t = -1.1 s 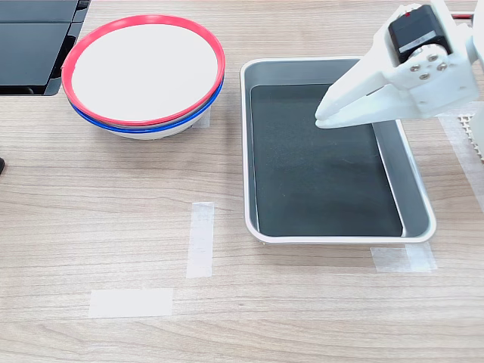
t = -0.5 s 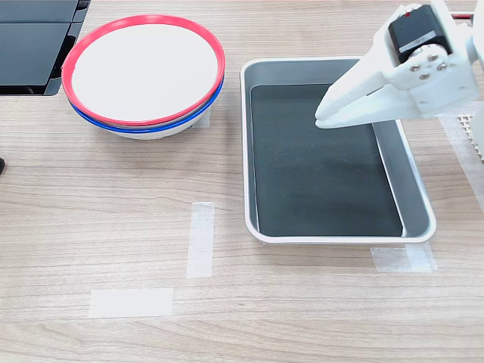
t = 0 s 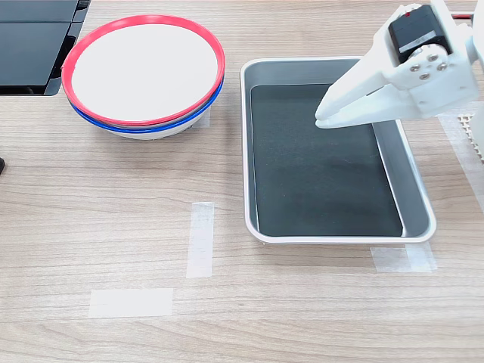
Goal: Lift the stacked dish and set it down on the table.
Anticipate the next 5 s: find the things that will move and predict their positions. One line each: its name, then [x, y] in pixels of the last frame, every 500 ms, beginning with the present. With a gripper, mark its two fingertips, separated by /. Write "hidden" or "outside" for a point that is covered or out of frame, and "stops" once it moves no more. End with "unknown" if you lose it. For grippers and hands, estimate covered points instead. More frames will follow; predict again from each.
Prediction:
red-rimmed white dish: [144, 73] [144, 73] [144, 73] [144, 73] [142, 72] [131, 66] [120, 61] [113, 56] [100, 110] [98, 167] [107, 197]
white robot gripper: [316, 116]/[317, 124] [316, 116]/[317, 124] [280, 69]/[293, 80] [214, 49]/[240, 59] [199, 60]/[224, 71] [191, 59]/[208, 67] [182, 58]/[192, 63] [177, 47]/[186, 52] [171, 86]/[180, 92] [173, 132]/[183, 138] [183, 159]/[193, 164]

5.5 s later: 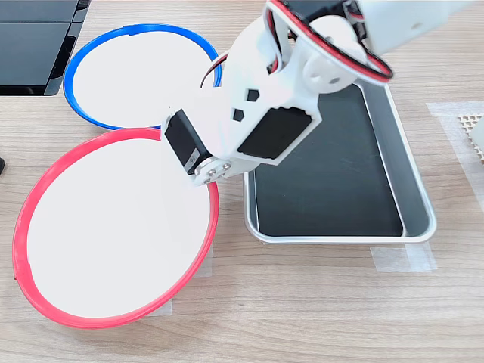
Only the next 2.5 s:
red-rimmed white dish: [116, 228] [121, 228] [126, 228] stops
white robot gripper: [192, 186]/[203, 191] [214, 138]/[223, 144] [237, 91]/[244, 97] [291, 97]/[291, 105] [316, 114]/[316, 122] [316, 115]/[317, 123]

